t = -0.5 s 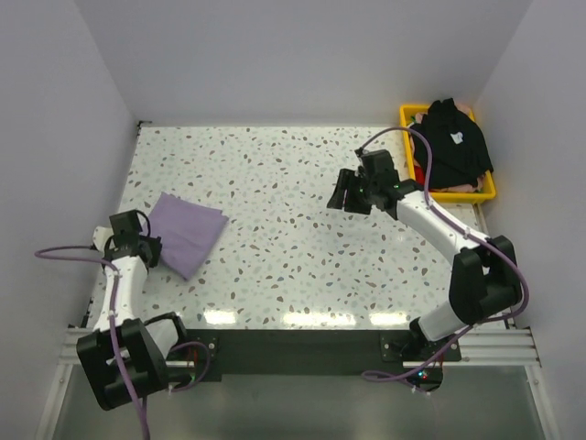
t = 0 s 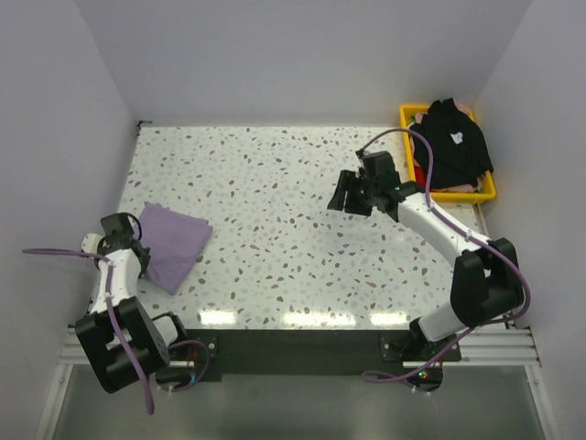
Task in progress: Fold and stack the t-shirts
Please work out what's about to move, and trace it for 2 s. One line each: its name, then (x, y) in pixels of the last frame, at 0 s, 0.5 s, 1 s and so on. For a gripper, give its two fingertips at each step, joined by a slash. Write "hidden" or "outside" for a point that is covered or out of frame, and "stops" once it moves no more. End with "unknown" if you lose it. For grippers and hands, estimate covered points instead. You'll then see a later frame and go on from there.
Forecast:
folded purple t-shirt: (172, 247) (159, 256) stops
robot's left gripper: (141, 268)/(141, 268) (129, 280)/(129, 280) (134, 283)/(134, 283) (120, 292)/(124, 261) (124, 250)/(138, 219)

